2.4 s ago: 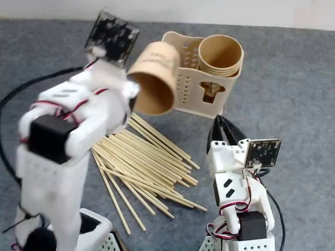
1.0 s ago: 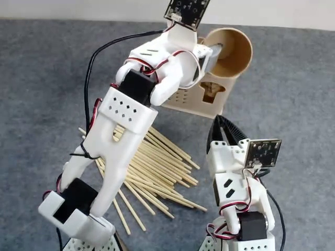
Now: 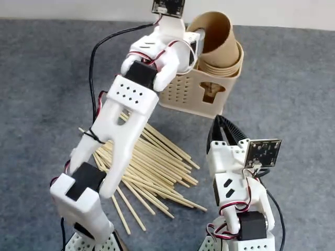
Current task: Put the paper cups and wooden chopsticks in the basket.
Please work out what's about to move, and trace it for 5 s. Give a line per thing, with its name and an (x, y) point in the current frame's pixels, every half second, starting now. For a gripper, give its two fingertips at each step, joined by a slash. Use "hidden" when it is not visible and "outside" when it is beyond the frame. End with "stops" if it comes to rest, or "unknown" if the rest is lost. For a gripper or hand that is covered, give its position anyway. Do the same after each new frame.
brown paper cup: (214, 40) (216, 44) (218, 47) (221, 51) stops
wooden chopstick: (154, 189) (154, 189) (154, 189) (154, 189) (154, 189) (154, 189) (154, 189) (154, 189) (154, 189) (154, 189) (151, 182)
left gripper: (198, 41)/(204, 36) (185, 54)/(193, 52) (172, 68)/(183, 68) (160, 81)/(172, 84) (107, 107)/(119, 108) (77, 128)/(89, 127) (67, 133)/(79, 131) (63, 135)/(75, 132) stops
right gripper: (217, 116)/(220, 116) (217, 116)/(220, 116) (217, 116)/(220, 116) (217, 116)/(220, 116) (216, 117)/(219, 116) (196, 127)/(199, 126) (174, 142)/(177, 140) (155, 166)/(162, 159) (142, 181)/(152, 169) (139, 186)/(150, 171) (143, 181)/(148, 173)

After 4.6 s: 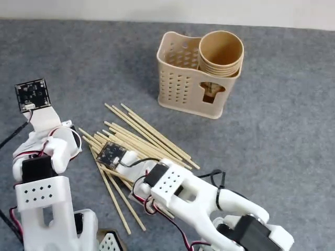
wooden chopstick: (154, 189) (150, 180) (151, 175) (155, 156) (155, 125) (150, 84) (170, 40) (180, 21) (182, 21) (183, 24) (185, 29)
wooden chopstick: (147, 182) (148, 178) (150, 174) (160, 160) (164, 137) (159, 98) (175, 54) (182, 32) (175, 87) (167, 160) (178, 184)
right gripper: (139, 187)/(150, 171) (143, 180)/(148, 174) (145, 175)/(149, 170) (154, 159)/(158, 155) (155, 132)/(161, 128) (148, 94)/(159, 90) (166, 54)/(178, 51) (175, 27)/(186, 25) (177, 20)/(186, 18) (178, 17)/(185, 15) (181, 21)/(192, 18)

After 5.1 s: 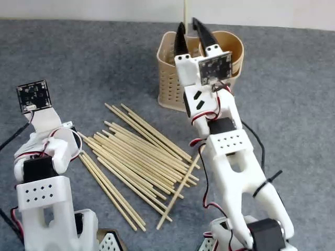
wooden chopstick: (186, 30) (194, 53) stops
wooden chopstick: (181, 186) (188, 192) (191, 196) (191, 196) (191, 196) (191, 196) (192, 197) (197, 194) (202, 188) (206, 131) (195, 75)
right gripper: (182, 22)/(194, 18) (189, 54)/(205, 50) (193, 108)/(208, 105) (195, 139)/(209, 137) (199, 156)/(213, 154) (201, 165)/(215, 166) (207, 166)/(215, 168) (210, 157)/(215, 159) (213, 142)/(216, 143) (214, 100)/(218, 101) (205, 43)/(210, 43)

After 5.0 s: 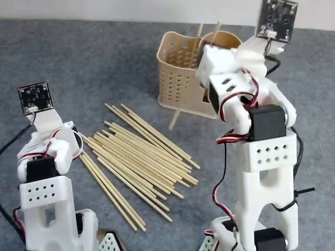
wooden chopstick: (195, 75) (203, 8) (195, 19) (193, 44) (196, 53) stops
wooden chopstick: (153, 156) (153, 156) (153, 156) (153, 156) (153, 156) (153, 156) (153, 156) (153, 156) (151, 156) (150, 142) (152, 117)
right gripper: (205, 43)/(210, 43) (207, 0)/(211, 0) (202, 0)/(206, 0) (195, 14)/(204, 13) (179, 42)/(190, 40) (163, 85)/(174, 80) (152, 134)/(163, 127) (146, 158)/(156, 148) (146, 160)/(153, 153) (150, 150)/(153, 147) (153, 135)/(157, 132)

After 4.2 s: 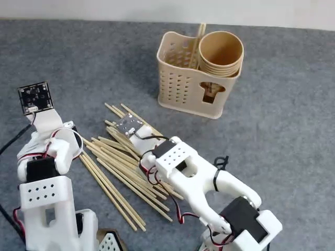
wooden chopstick: (149, 157) (151, 132) (153, 107) (154, 82) (175, 49) (185, 36) (190, 26) (189, 21) (186, 31) (187, 52) (186, 51)
right gripper: (148, 159)/(151, 155) (151, 144)/(155, 141) (154, 129)/(158, 126) (158, 113)/(162, 112) (169, 73)/(174, 73) (178, 52)/(183, 52) (184, 35)/(189, 36) (184, 25)/(190, 26) (182, 30)/(189, 29) (185, 37)/(197, 34) (169, 74)/(181, 69)

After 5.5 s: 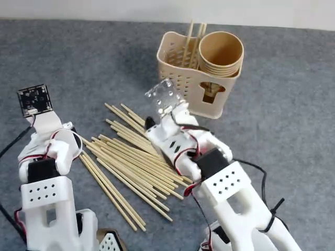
wooden chopstick: (151, 146) (151, 146) (151, 146) (150, 144) (150, 139) (149, 126) (149, 106) (158, 74) (168, 51) (173, 37) (179, 24)
right gripper: (149, 118)/(161, 111) (148, 141)/(158, 133) (146, 149)/(154, 140) (147, 146)/(153, 140) (148, 141)/(152, 138) (150, 130)/(153, 127) (151, 115)/(155, 113) (159, 89)/(164, 87) (167, 64)/(172, 63) (172, 46)/(177, 45) (177, 28)/(182, 28)

